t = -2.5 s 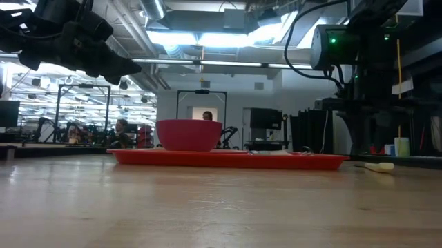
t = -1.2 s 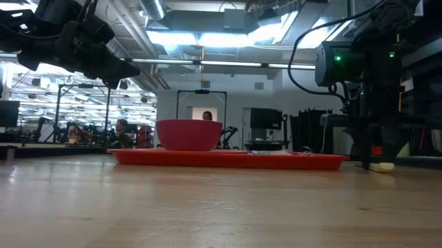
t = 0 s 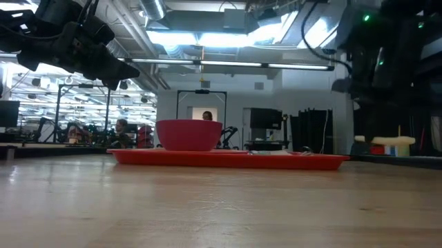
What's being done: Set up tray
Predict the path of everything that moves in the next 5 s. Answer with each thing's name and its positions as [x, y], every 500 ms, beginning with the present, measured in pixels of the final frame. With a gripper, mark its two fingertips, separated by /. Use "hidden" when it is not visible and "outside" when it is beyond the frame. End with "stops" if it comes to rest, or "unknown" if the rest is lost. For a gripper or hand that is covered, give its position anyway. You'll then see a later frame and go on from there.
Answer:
knife with cream handle: [380, 140] [327, 122] [305, 107] [299, 103] [295, 106] [292, 110] [292, 120] [296, 145] [296, 152] stops
robot's right gripper: [370, 140]/[376, 141] [320, 117]/[323, 119] [300, 103]/[302, 105] [297, 103]/[299, 105] [282, 107]/[285, 109] [274, 109]/[278, 110] [281, 112]/[286, 113] [287, 145]/[292, 146] [287, 149]/[292, 150] [289, 155]/[294, 156] [286, 156]/[295, 157]

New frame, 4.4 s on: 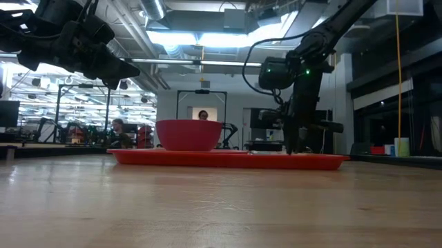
robot's left gripper: [139, 72]/[139, 72] [139, 72]/[139, 72] [139, 72]/[139, 72] [139, 72]/[139, 72] [139, 72]/[139, 72] [140, 68]/[140, 68] [130, 51]/[130, 51] [121, 36]/[121, 36] [120, 42]/[119, 41] [119, 50]/[118, 50] [122, 63]/[122, 63]
robot's right gripper: [289, 153]/[294, 154] [287, 156]/[295, 157] [284, 153]/[293, 155] [292, 145]/[301, 146] [276, 92]/[282, 94] [263, 94]/[264, 94] [275, 89]/[275, 89] [297, 73]/[297, 73] [310, 79]/[310, 79] [310, 79]/[310, 79] [309, 72]/[309, 72]

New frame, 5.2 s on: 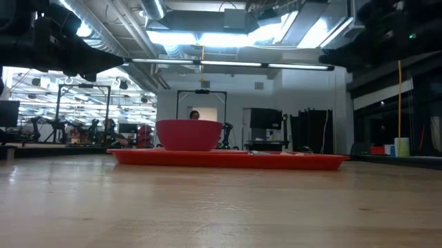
robot's right gripper: [315, 60]/[315, 60] [343, 46]/[342, 46] [352, 61]/[352, 61] [354, 63]/[353, 63] [354, 64]/[353, 64] [353, 56]/[352, 56] [353, 40]/[352, 41] stops

